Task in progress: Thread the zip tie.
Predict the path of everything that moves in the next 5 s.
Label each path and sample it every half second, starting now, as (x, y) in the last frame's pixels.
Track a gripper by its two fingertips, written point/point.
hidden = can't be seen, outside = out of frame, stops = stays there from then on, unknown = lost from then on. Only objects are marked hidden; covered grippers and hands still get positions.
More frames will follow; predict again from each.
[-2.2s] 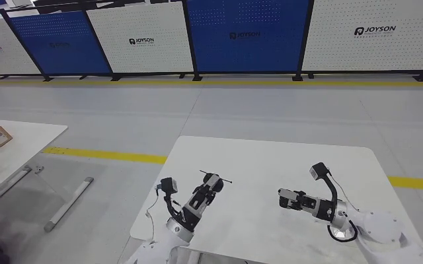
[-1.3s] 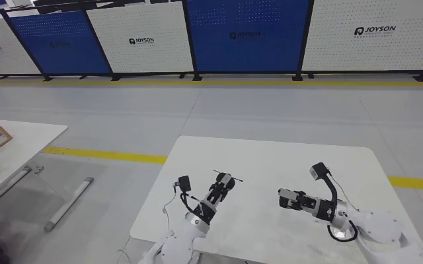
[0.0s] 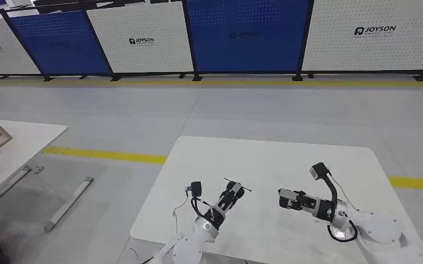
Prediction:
robot's right gripper: (279, 191)/(279, 198) (279, 191)/(279, 198) (279, 191)/(279, 198) (273, 202)/(288, 198) (281, 199)/(303, 198) (316, 200)/(343, 207) (312, 199)/(343, 207) (313, 197)/(345, 206) (317, 198)/(349, 208) (322, 200)/(358, 213) (323, 207)/(361, 216)

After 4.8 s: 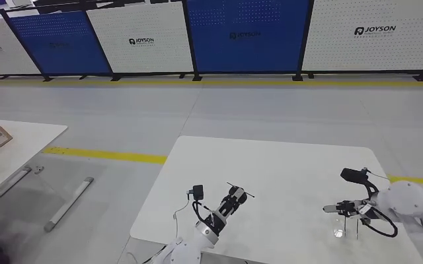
black zip tie: (345, 222) (345, 222) (345, 222) (345, 222) (345, 222) (345, 221) (344, 220) (344, 215) (342, 211) (341, 208) (338, 207)
robot's right gripper: (323, 209)/(361, 217) (327, 207)/(366, 216) (334, 213)/(359, 220) (339, 217)/(355, 221) (338, 218)/(350, 221) (339, 219)/(345, 220) (341, 219)/(342, 219) (341, 210)/(342, 210) (342, 211)/(342, 211) (337, 203)/(338, 203) (338, 205)/(339, 205)

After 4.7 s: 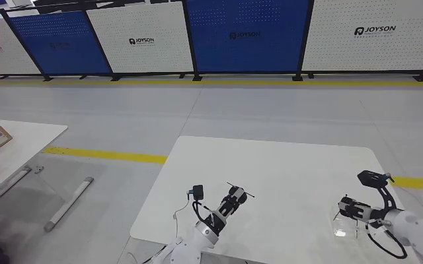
black zip tie: (241, 189) (249, 191) (257, 193) stops
black zip tie: (340, 207) (336, 208) (331, 208) (330, 209) (332, 211) (325, 210) (311, 208) (304, 207) (302, 206) (297, 206) (293, 204)
robot's left gripper: (243, 187)/(244, 187) (261, 193)/(261, 192) stops
robot's right gripper: (339, 205)/(339, 205) (338, 205)/(339, 205) (331, 199)/(331, 199) (316, 217)/(316, 217) (319, 209)/(320, 209) (317, 204)/(318, 204) (309, 203)/(309, 203) (302, 202)/(302, 202) (301, 201)/(301, 201) (300, 201)/(300, 201) (292, 201)/(293, 201)

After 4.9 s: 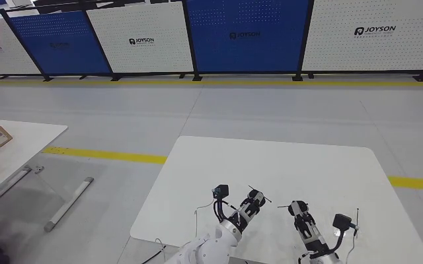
black zip tie: (293, 205) (295, 200) (295, 200) (291, 200) (289, 199) (292, 197) (291, 196) (286, 194) (282, 193) (279, 192) (277, 192)
robot's left gripper: (263, 192)/(263, 191) (262, 191)/(262, 191) (263, 192)/(263, 192) (261, 189)/(261, 189) (261, 189)/(261, 189) (256, 186)/(257, 186) stops
robot's right gripper: (292, 201)/(293, 201) (295, 195)/(295, 195) (295, 195)/(295, 195) (295, 195)/(295, 195) (289, 195)/(289, 195) (294, 192)/(294, 192) (287, 190)/(287, 190) (281, 187)/(281, 187) stops

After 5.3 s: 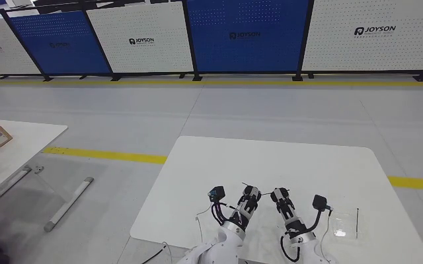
black zip tie: (253, 189) (254, 189) (254, 189) (254, 193) (253, 193) (254, 194) (255, 195) (258, 193) stops
robot's left gripper: (257, 186)/(257, 186) (257, 186)/(257, 186) (259, 187)/(259, 187) (257, 187)/(260, 185) (263, 190)/(264, 189) (264, 190)/(264, 189) (266, 191)/(267, 191) (262, 191)/(267, 189) (261, 189)/(262, 188) (264, 190)/(265, 190) (263, 191)/(267, 190)

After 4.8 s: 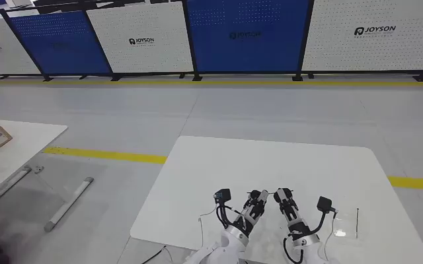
black zip tie: (260, 193) (259, 194) (259, 194) (259, 193) (260, 193) (261, 193) (262, 194) (258, 191) (254, 188) (254, 186) (253, 184)
black zip tie: (278, 193) (278, 193) (278, 193) (278, 193) (278, 193) (278, 193) (278, 193) (278, 191) (275, 186) (274, 183) (274, 180)
robot's left gripper: (262, 191)/(268, 189) (265, 190)/(265, 190) (267, 192)/(267, 192) (260, 192)/(269, 189) (264, 190)/(264, 190) (263, 189)/(263, 189) (267, 192)/(267, 192) (262, 188)/(263, 188) (259, 184)/(259, 184) (256, 181)/(256, 180) (256, 179)/(256, 178)
robot's right gripper: (278, 188)/(278, 188) (278, 188)/(278, 188) (276, 188)/(276, 188) (278, 188)/(278, 188) (278, 188)/(278, 188) (278, 188)/(278, 188) (277, 188)/(277, 188) (276, 187)/(279, 190) (285, 192)/(292, 198) (281, 192)/(300, 195) (273, 195)/(300, 196)

